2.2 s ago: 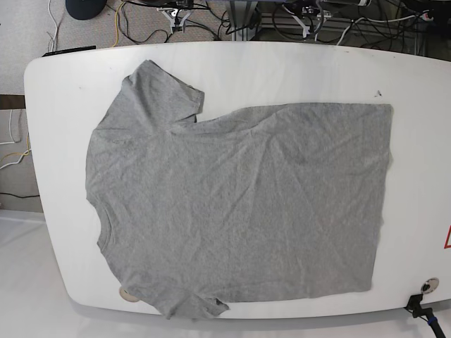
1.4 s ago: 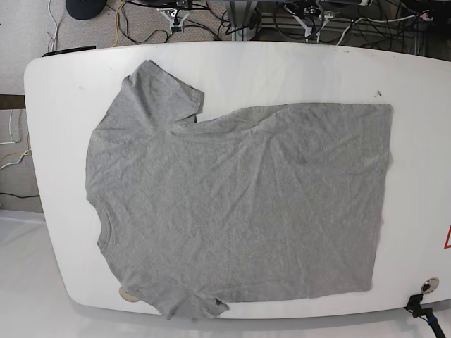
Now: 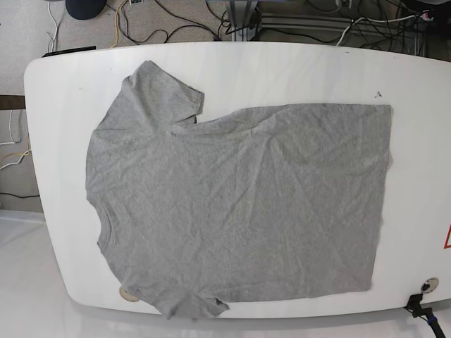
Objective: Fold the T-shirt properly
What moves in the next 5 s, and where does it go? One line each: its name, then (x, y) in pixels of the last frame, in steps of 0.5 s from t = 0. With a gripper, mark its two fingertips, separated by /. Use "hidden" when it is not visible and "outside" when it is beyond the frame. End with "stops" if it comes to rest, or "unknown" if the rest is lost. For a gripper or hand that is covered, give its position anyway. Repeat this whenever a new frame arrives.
robot's left gripper: outside outside (353, 36)/(353, 36) (381, 79)/(381, 79) (386, 94)/(379, 93) (390, 104)/(374, 103) (384, 116)/(376, 116) (397, 105)/(389, 106) (400, 97)/(392, 101) (389, 113)/(383, 117) (391, 114)/(384, 118)
robot's right gripper: outside outside (115, 32)/(115, 32) (103, 83)/(103, 83) (116, 105)/(116, 105) (110, 101)/(93, 102) (85, 97)/(76, 94) (94, 92)/(87, 88) (98, 90)/(91, 87) (100, 90)/(99, 90) (100, 90)/(99, 90)

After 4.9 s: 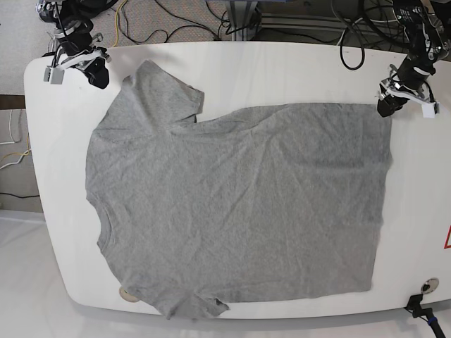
robot's left gripper: (391, 114)/(384, 118) (391, 114)/(384, 118) (384, 114)/(377, 117) (381, 117)/(374, 121) (374, 123)/(368, 126) (373, 125)/(373, 125) (373, 125)/(373, 125) (375, 124)/(375, 124) (376, 124)/(375, 124) (376, 120)/(376, 120) (376, 118)/(376, 118)
robot's right gripper: (100, 90)/(99, 89) (101, 89)/(100, 89) (103, 87)/(102, 87) (105, 84)/(105, 84) (106, 82)/(106, 82) (106, 81)/(106, 81) (103, 86)/(102, 86) (105, 93)/(103, 92) (105, 90)/(105, 89) (103, 81)/(103, 81) (106, 87)/(106, 87)

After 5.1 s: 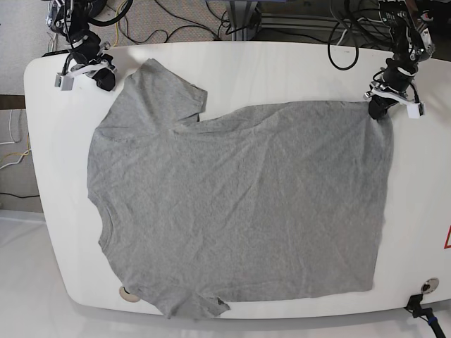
robot's left gripper: (376, 118)/(376, 118) (377, 117)/(377, 117) (377, 115)/(377, 115) (377, 117)/(377, 117) (376, 118)/(376, 119) (380, 111)/(380, 111) (385, 107)/(380, 109) (382, 97)/(376, 99) (387, 104)/(374, 109) stops
robot's right gripper: (105, 90)/(105, 90) (103, 106)/(101, 105) (93, 113)/(86, 109) (91, 122)/(85, 117) (97, 136)/(94, 134) (91, 105)/(91, 105) (86, 81)/(86, 81) (95, 81)/(94, 81) (101, 85)/(94, 83) (125, 79)/(108, 74) (148, 83)/(131, 80)

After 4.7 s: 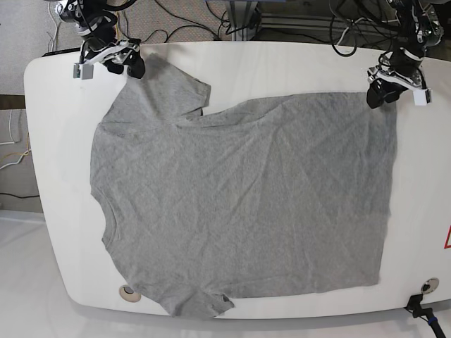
grey T-shirt: (236, 190) (236, 190) (236, 190) (236, 190) (236, 190) (236, 190) (236, 190) (234, 183) (232, 164) (231, 164) (231, 178)
robot's left gripper: (388, 105)/(374, 109) (390, 106)/(376, 110) (397, 105)/(384, 110) (404, 104)/(391, 109) (399, 103)/(387, 109) (385, 118)/(374, 124) (378, 118)/(378, 118) (384, 102)/(383, 102) (383, 79)/(382, 79) (379, 99)/(379, 99) (373, 136)/(373, 136)
robot's right gripper: (135, 79)/(118, 75) (153, 89)/(135, 86) (151, 97)/(138, 95) (142, 98)/(141, 98) (141, 94)/(140, 94) (141, 95)/(140, 94) (141, 98)/(140, 97) (140, 87)/(139, 87) (131, 58)/(131, 58) (128, 83)/(128, 83) (131, 127)/(131, 127)

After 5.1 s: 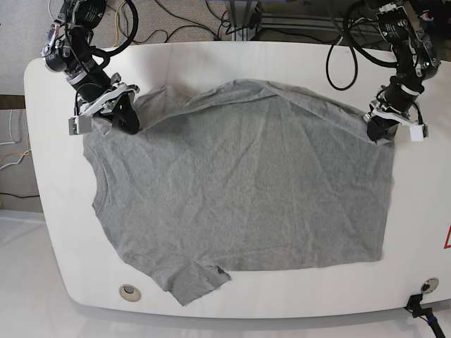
grey T-shirt: (231, 182) (232, 193) (233, 198) (234, 201) (235, 201) (235, 201) (235, 201) (234, 201) stops
robot's left gripper: (375, 143)/(374, 143) (377, 174)/(376, 175) (382, 179)/(382, 179) (393, 186)/(392, 186) (421, 188)/(403, 196) (427, 162)/(405, 166) (420, 162)/(397, 164) (410, 152)/(387, 154) (409, 152)/(387, 154) (409, 152)/(387, 153) (395, 145)/(373, 146)
robot's right gripper: (132, 135)/(131, 135) (129, 160)/(129, 160) (128, 177)/(128, 177) (127, 184)/(126, 184) (119, 185)/(90, 184) (112, 141)/(79, 145) (114, 133)/(83, 135) (110, 131)/(79, 133) (100, 134)/(90, 134) (97, 134)/(96, 133) (97, 134)/(96, 134)

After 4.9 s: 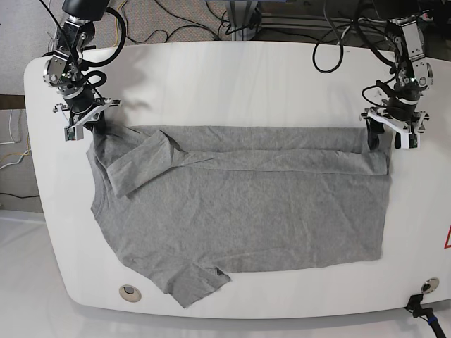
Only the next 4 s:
grey T-shirt: (231, 201) (231, 201) (231, 194) (233, 165) (234, 154) (235, 149) (236, 143) stops
robot's left gripper: (396, 150)/(374, 151) (393, 142)/(377, 144) (385, 137)/(384, 137) (386, 99)/(384, 98) (393, 76)/(392, 76) (402, 79)/(392, 77) (400, 89)/(387, 87) (390, 118)/(375, 116) (355, 120)/(340, 118)
robot's right gripper: (97, 134)/(96, 133) (98, 133)/(96, 133) (101, 122)/(99, 122) (105, 86)/(104, 87) (105, 66)/(103, 66) (103, 66)/(101, 67) (108, 79)/(95, 82) (113, 99)/(99, 102) (139, 118)/(126, 122)

